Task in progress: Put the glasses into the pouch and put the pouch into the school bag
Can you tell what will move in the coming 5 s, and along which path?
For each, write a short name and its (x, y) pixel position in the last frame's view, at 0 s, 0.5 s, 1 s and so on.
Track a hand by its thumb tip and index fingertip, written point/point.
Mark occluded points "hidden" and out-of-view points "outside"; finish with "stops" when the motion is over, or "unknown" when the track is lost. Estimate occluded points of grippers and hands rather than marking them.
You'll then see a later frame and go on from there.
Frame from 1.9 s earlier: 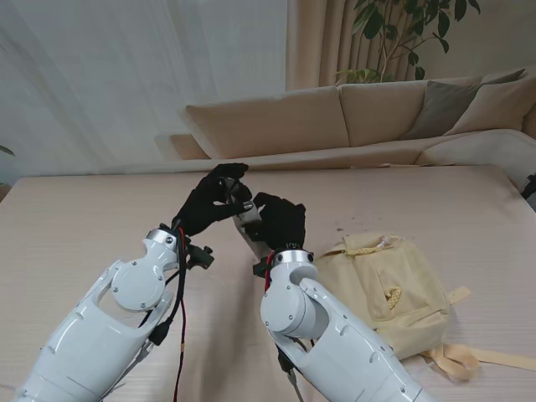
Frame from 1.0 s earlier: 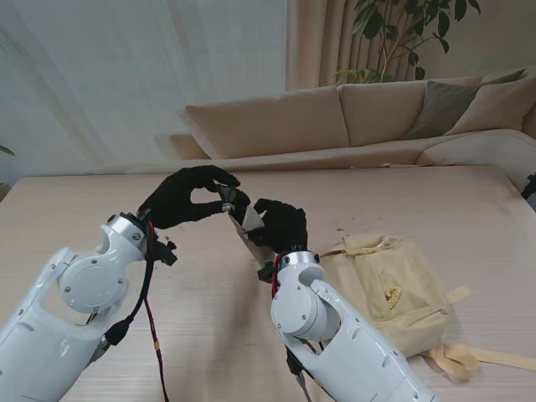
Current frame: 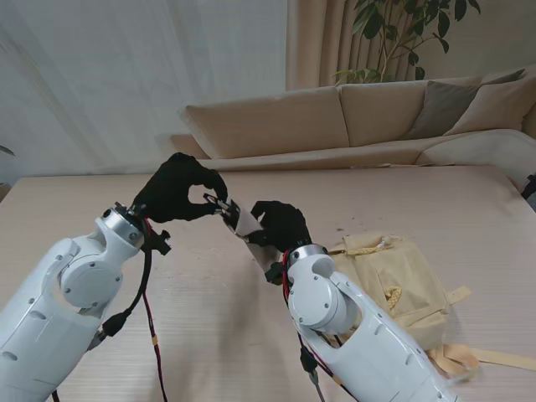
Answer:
black glasses: (237, 222) (237, 221) (236, 222) (241, 222) (244, 223) (244, 224) (246, 229) (249, 227) (249, 221) (253, 216) (254, 218)
grey glasses pouch: (256, 239) (255, 242) (257, 241) (259, 233) (258, 231) (254, 238) (257, 245) (262, 241) (262, 235) (265, 229) (265, 230)
left hand: (219, 209)/(224, 199) (224, 210)/(229, 199) (220, 212)/(223, 201) (224, 214)/(226, 204) (226, 216)/(231, 208) (226, 214)/(232, 207) (228, 212)/(235, 205) (231, 215)/(242, 209) (229, 212)/(244, 185) (223, 228)/(233, 168) (231, 243)/(246, 180)
right hand: (245, 237)/(253, 214) (240, 238)/(250, 216) (241, 237)/(251, 217) (250, 235)/(253, 208) (246, 239)/(247, 199) (239, 239)/(248, 208) (238, 242)/(248, 212) (242, 241)/(254, 211) (242, 234)/(254, 203) (247, 228)/(259, 199) (248, 229)/(260, 199)

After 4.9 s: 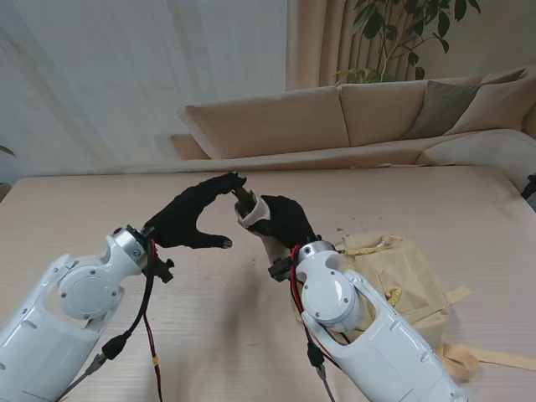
black glasses: (254, 218) (255, 219) (254, 218) (253, 215) (251, 217) (250, 219) (251, 219) (252, 216) (252, 213) (252, 209) (252, 203)
grey glasses pouch: (265, 229) (265, 230) (264, 230) (263, 229) (260, 233) (259, 235) (259, 235) (260, 231) (261, 225) (261, 219) (259, 212)
left hand: (230, 244)/(245, 180) (234, 238)/(247, 181) (236, 231)/(250, 179) (228, 233)/(235, 169) (235, 236)/(243, 172) (237, 236)/(251, 184) (242, 234)/(260, 185) (245, 235)/(262, 181) (247, 237)/(259, 179) (249, 238)/(257, 179) (256, 235)/(256, 188)
right hand: (248, 229)/(260, 199) (248, 230)/(259, 199) (246, 229)/(258, 198) (246, 227)/(257, 195) (243, 229)/(255, 197) (241, 231)/(254, 199) (239, 229)/(256, 199) (238, 226)/(257, 196) (238, 222)/(258, 192) (237, 218)/(258, 188) (239, 214)/(257, 182)

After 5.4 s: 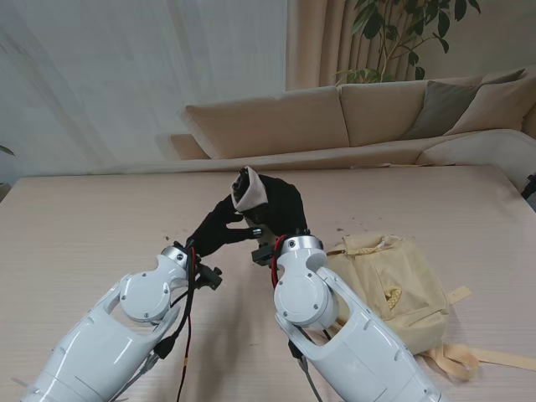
black glasses: (252, 199) (256, 198) (256, 199) (251, 200) (238, 204) (224, 214) (220, 225) (227, 226) (230, 229) stops
grey glasses pouch: (257, 208) (261, 207) (261, 207) (253, 207) (237, 211) (223, 222) (218, 232) (223, 233) (225, 236) stops
left hand: (260, 232)/(255, 194) (264, 224)/(256, 191) (264, 216)/(252, 188) (251, 216)/(241, 184) (237, 220)/(225, 186) (234, 227)/(214, 196) (228, 238)/(212, 205) (234, 239)/(219, 207) (236, 241)/(222, 210) stops
right hand: (240, 212)/(257, 177) (243, 212)/(263, 177) (244, 214)/(264, 180) (239, 216)/(261, 182) (245, 220)/(256, 178) (292, 236)/(280, 190) (346, 278)/(332, 228) (351, 307)/(348, 254) (333, 318)/(335, 267) (326, 320)/(330, 270) (327, 312)/(331, 274)

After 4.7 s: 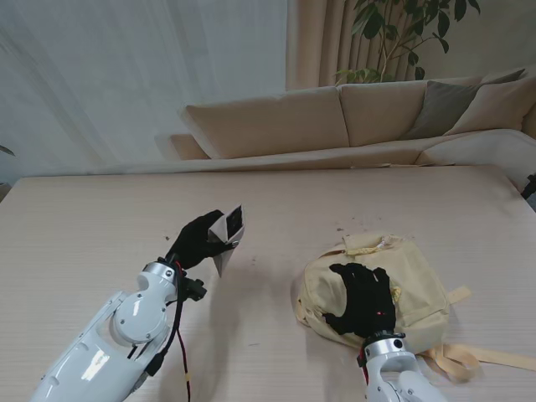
black glasses: (230, 231) (230, 231) (230, 232) (222, 236) (213, 245) (215, 250) (224, 242) (233, 233) (241, 230) (248, 236) (256, 243)
grey glasses pouch: (225, 240) (225, 240) (225, 240) (217, 244) (207, 252) (210, 256) (220, 247) (230, 239) (238, 236) (244, 240) (251, 245)
beige school bag: (374, 296) (374, 296) (374, 296) (360, 286) (319, 268) (301, 263) (297, 260) (293, 258) stops
left hand: (237, 245)/(222, 213) (237, 245)/(222, 213) (236, 245)/(222, 214) (226, 251)/(215, 217) (215, 260)/(206, 225) (219, 263)/(210, 230) (228, 254)/(219, 222) (238, 245)/(227, 214) (245, 241)/(236, 211) (249, 245)/(247, 215) (256, 251)/(251, 222)
right hand: (325, 316)/(331, 267) (329, 310)/(332, 280) (326, 306)/(331, 287) (311, 293)/(311, 269) (270, 274)/(269, 248) (256, 262)/(256, 233) (257, 248)/(260, 223) (259, 233)/(264, 213) (260, 224)/(267, 207) (261, 223)/(268, 207) (261, 228)/(266, 213)

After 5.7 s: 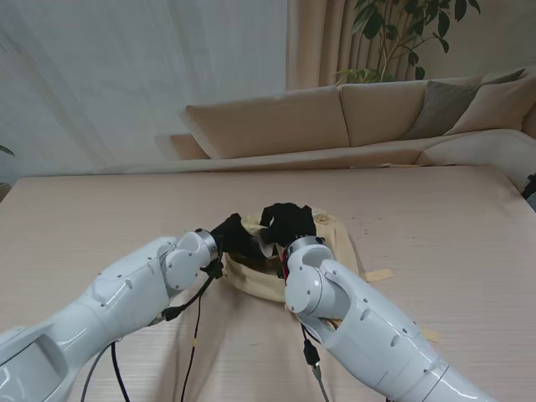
grey glasses pouch: (261, 251) (263, 254) (262, 257) hidden hidden (262, 262) (283, 264) hidden hidden hidden hidden
beige school bag: (291, 260) (292, 262) (291, 263) (291, 263) (292, 263) (297, 260) (320, 253) (329, 252) (329, 252) (329, 252) (322, 253)
left hand: (265, 260)/(255, 232) (265, 270)/(253, 238) (243, 267)/(240, 243) (222, 254)/(217, 233) (221, 245)/(215, 223) (221, 245)/(216, 225) (220, 245)/(215, 226) (219, 244)/(213, 225) stops
right hand: (261, 234)/(262, 222) (264, 241)/(265, 229) (273, 240)/(274, 229) (268, 267)/(264, 245) (260, 305)/(250, 260) (274, 299)/(256, 273) (308, 292)/(291, 270) (300, 295)/(296, 251) (284, 290)/(291, 249) (267, 286)/(285, 247) (259, 282)/(268, 247)

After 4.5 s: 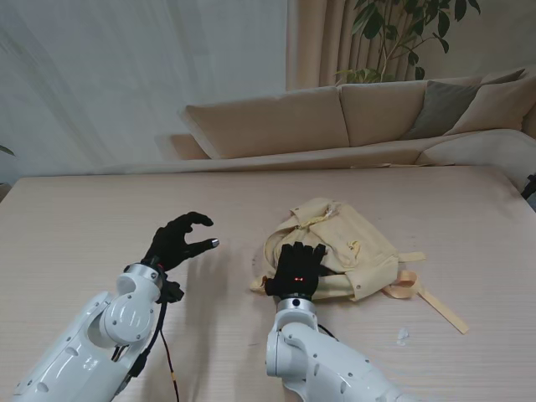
beige school bag: (329, 252) (322, 253) (318, 246) (317, 246) (317, 252) (317, 253) (312, 255) (306, 266) (304, 275) stops
left hand: (218, 242)/(212, 224) (216, 242)/(210, 224) (214, 244)/(210, 229) (212, 246)/(210, 234) (211, 248)/(210, 237) (221, 242)/(223, 227) (230, 236)/(237, 220) (240, 234)/(249, 217) (253, 243)/(268, 226) (265, 252)/(281, 238) (273, 250)/(286, 239)
right hand: (267, 286)/(285, 247) (259, 282)/(268, 247) (273, 272)/(274, 246) (293, 278)/(286, 260) (304, 300)/(290, 276) (304, 303)/(296, 266) (298, 300)/(293, 264) (295, 307)/(284, 281) (298, 314)/(286, 291) stops

